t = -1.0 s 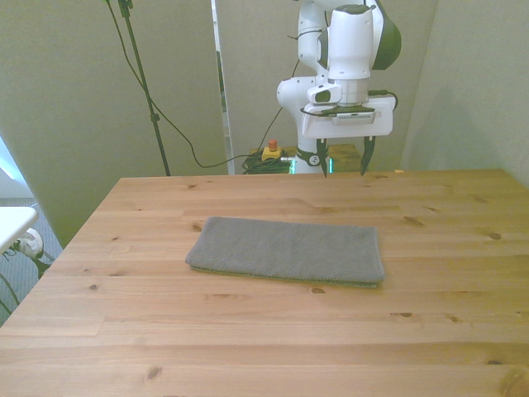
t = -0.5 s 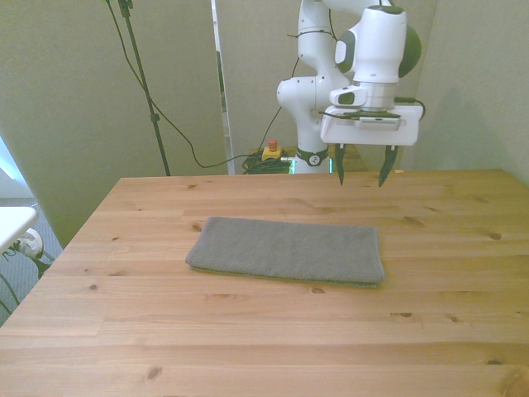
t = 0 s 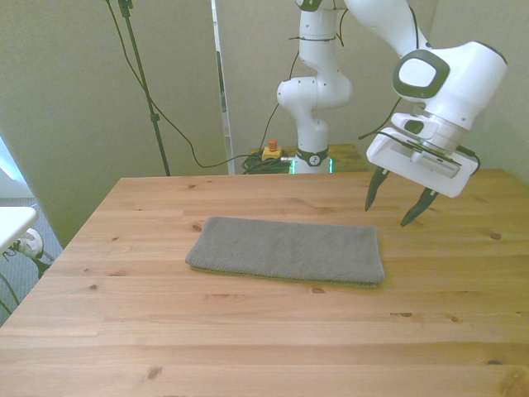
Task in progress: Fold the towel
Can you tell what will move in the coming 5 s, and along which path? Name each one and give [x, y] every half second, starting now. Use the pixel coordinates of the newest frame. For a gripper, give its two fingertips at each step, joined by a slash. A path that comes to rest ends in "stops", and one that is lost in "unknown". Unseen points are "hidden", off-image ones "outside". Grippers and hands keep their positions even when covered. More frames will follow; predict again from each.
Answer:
gray towel: [288, 251] [288, 251] [288, 251] [288, 251] [288, 251] [288, 251] [287, 250] [293, 248] [290, 242] [269, 233] [256, 234]
gripper: [370, 206]/[403, 220] [374, 221]/[403, 240] [356, 225]/[385, 246] [343, 227]/[372, 249] [337, 230]/[366, 251] [345, 237]/[366, 251] [350, 242]/[358, 247] [361, 238]/[362, 238] [346, 206]/[347, 206] [296, 185]/[296, 185] [254, 191]/[255, 192]

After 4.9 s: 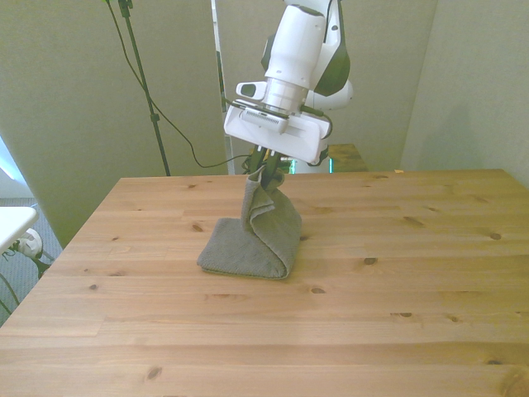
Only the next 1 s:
gray towel: [259, 233] [244, 237] [242, 240]
gripper: [260, 188]/[260, 189] [234, 202]/[235, 202] [224, 206]/[236, 210]

